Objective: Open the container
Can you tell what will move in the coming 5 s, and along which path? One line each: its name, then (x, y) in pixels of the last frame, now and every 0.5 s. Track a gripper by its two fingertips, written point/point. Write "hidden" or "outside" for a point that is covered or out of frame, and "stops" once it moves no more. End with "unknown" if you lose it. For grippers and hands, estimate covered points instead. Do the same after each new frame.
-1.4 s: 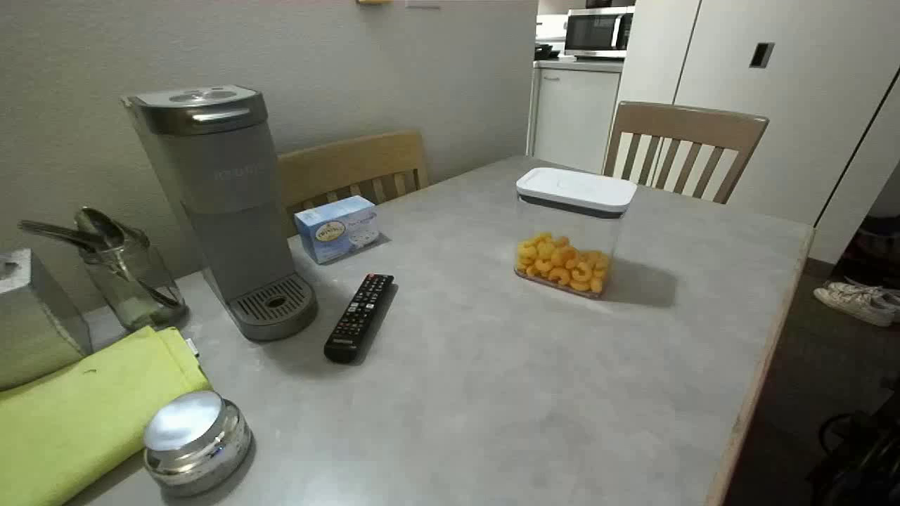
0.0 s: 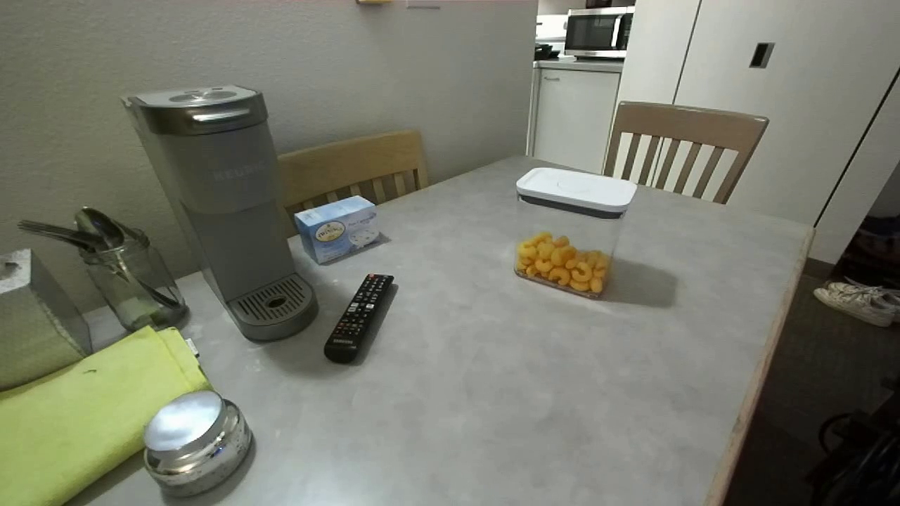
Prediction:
gripper: outside (576, 27)/(535, 40) (553, 55)/(513, 72) (545, 83)/(505, 100) (544, 107)/(504, 125) (534, 123)/(500, 137) (526, 117)/(510, 125) (541, 117)/(541, 117) (558, 132)/(558, 132) (589, 154)/(589, 154) (604, 178)/(604, 178)

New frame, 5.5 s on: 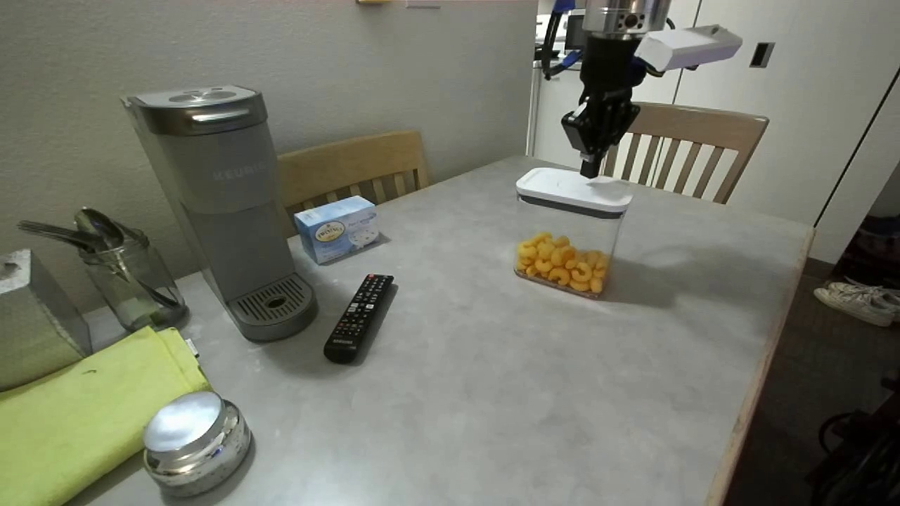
gripper: (588, 175)/(587, 175) (581, 179)/(580, 179) (575, 182)/(575, 182) (576, 182)/(576, 183) (580, 185)/(580, 185) (581, 178)/(581, 179) (579, 110)/(578, 110) (587, 91)/(564, 95) (599, 118)/(559, 128) (598, 152)/(560, 164) (594, 166)/(556, 178)

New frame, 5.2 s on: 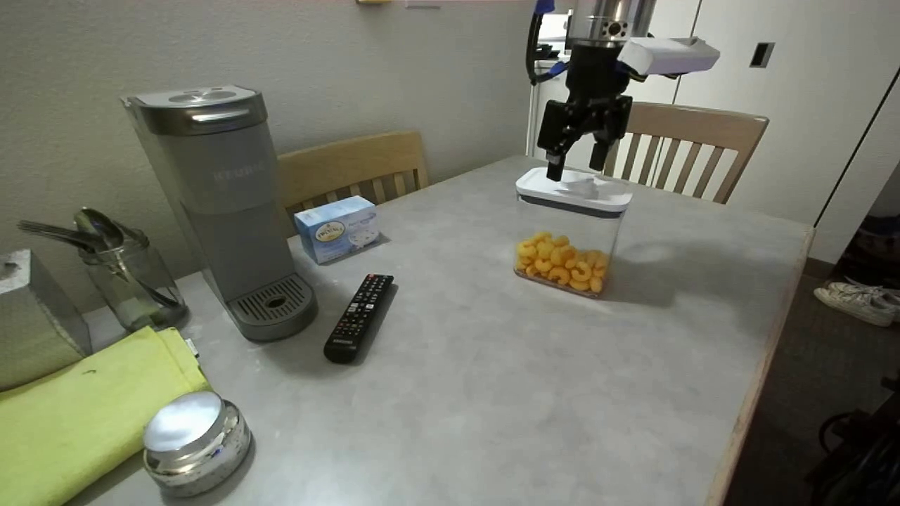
white container lid: (574, 193) (572, 193) (571, 194) (569, 191) (558, 163) (559, 147) (566, 138) (599, 119) (599, 119) (615, 164) (614, 188)
gripper: (593, 169)/(555, 179) (585, 176)/(561, 183) (583, 177)/(561, 183) (582, 175)/(560, 181) (570, 147)/(548, 152) (561, 128)/(539, 132) (575, 121)/(553, 126) (610, 105)/(590, 111) (612, 106)/(595, 108) (624, 151)/(608, 156) (637, 175)/(620, 184)

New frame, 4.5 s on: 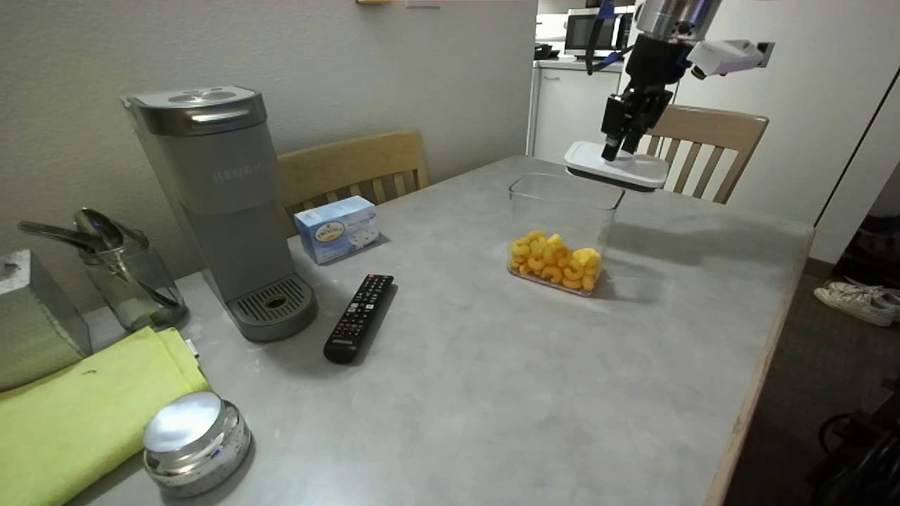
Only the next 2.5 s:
white container lid: (616, 167) (614, 189) (612, 211) (610, 230) (609, 235) (607, 240)
gripper: (625, 153)/(610, 159) (637, 177)/(620, 185) (629, 200)/(611, 207) (622, 217)/(603, 223) (617, 222)/(592, 229) (622, 148)/(587, 163)

